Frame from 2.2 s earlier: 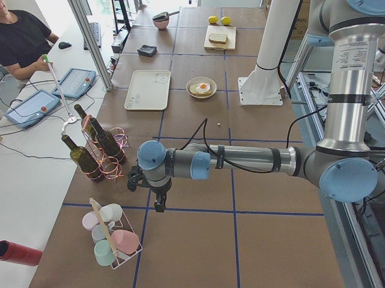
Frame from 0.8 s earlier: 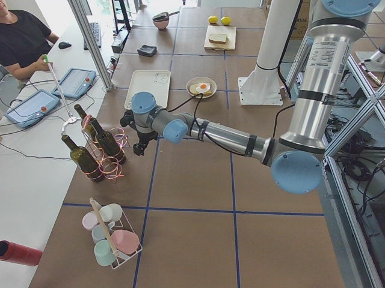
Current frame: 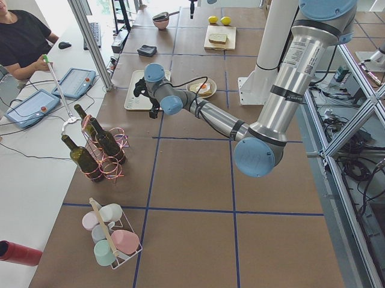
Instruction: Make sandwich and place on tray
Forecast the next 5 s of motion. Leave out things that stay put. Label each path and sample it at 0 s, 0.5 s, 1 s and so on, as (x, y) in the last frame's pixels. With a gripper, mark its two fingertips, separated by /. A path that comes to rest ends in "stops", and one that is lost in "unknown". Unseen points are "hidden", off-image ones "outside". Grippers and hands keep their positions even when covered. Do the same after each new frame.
plain bread slice: (218, 38) (218, 38) (218, 38) (218, 38) (218, 38) (218, 38) (218, 38) (218, 38) (218, 38) (212, 39) (204, 39)
robot's left gripper: (156, 117)/(163, 104) (163, 108)/(168, 94) (165, 104)/(170, 90) (165, 104)/(170, 90) (165, 105)/(170, 91) stops
robot's right gripper: (193, 20)/(193, 18) (205, 28)/(206, 26) (215, 34)/(216, 30) (218, 37)/(219, 33) (219, 37)/(220, 34) (220, 37)/(220, 35) (220, 37)/(220, 35) (220, 37)/(220, 36) (220, 37)/(220, 37) (218, 34)/(218, 34) (211, 32)/(211, 32)

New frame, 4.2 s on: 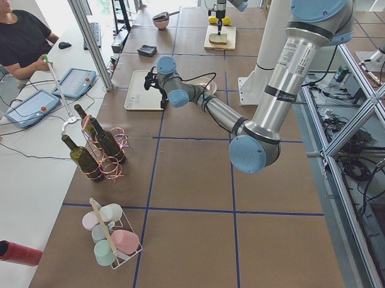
plain bread slice: (218, 38) (209, 39) (201, 39) (196, 50) (196, 69) (198, 80) (200, 83) (200, 84) (200, 85) hidden hidden
robot's left gripper: (165, 108)/(169, 93) (165, 108)/(169, 94) (165, 108)/(169, 94) (165, 109)/(169, 95) (165, 110)/(169, 96) (165, 110)/(169, 96) (165, 110)/(169, 96) (165, 110)/(169, 96) (170, 106)/(173, 93) (184, 104)/(186, 92) (196, 103)/(197, 94)
robot's right gripper: (220, 37)/(220, 37) (217, 33)/(217, 32) (206, 33)/(206, 33) (195, 45)/(195, 45) (199, 68)/(199, 68) (201, 78)/(201, 78) (203, 81)/(203, 81) (202, 81)/(202, 80) (192, 72)/(194, 69) (186, 60)/(188, 55) (186, 50)/(185, 44)

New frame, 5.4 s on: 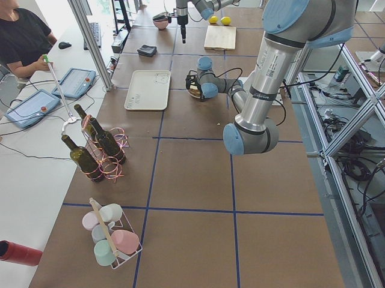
plain bread slice: (200, 85) (200, 85) (200, 84) (199, 81) (198, 77) (192, 74) (176, 71) (165, 75) (154, 79) (145, 83) (145, 82)
round cream plate: (202, 88) (202, 88) (201, 87) (201, 84) (200, 80) (194, 76) (178, 73) (167, 77) (157, 81) (149, 85) (149, 84)
bread slice with fried egg: (201, 88) (201, 88) (201, 88) (200, 85) (199, 81) (193, 77) (177, 74) (167, 78) (157, 82) (149, 86) (149, 85)
robot's left gripper: (202, 102)/(202, 96) (204, 101)/(205, 96) (204, 101)/(204, 98) (204, 98)/(204, 97) (200, 90)/(200, 90) (198, 84)/(198, 83) (183, 82)/(183, 81) (162, 84)/(162, 83) (156, 89)/(155, 88) (160, 91)/(158, 89) (158, 95)/(152, 84)
robot's right gripper: (185, 45)/(185, 39) (185, 43)/(185, 38) (185, 43)/(185, 38) (186, 42)/(185, 37) (189, 38)/(188, 32) (191, 32)/(189, 26) (193, 22)/(191, 16) (193, 14)/(191, 9) stops

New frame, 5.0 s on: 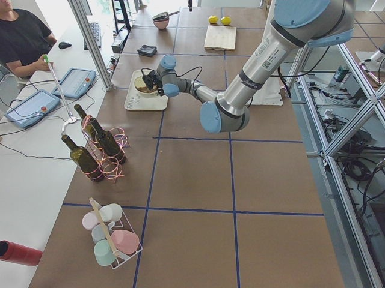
robot's left gripper: (158, 95)/(152, 84) (154, 104)/(151, 90) (147, 120)/(151, 107) (142, 135)/(151, 123) (138, 148)/(147, 135) (135, 163)/(147, 149) (142, 183)/(153, 167) (161, 205)/(169, 185) (165, 207)/(173, 187) stops

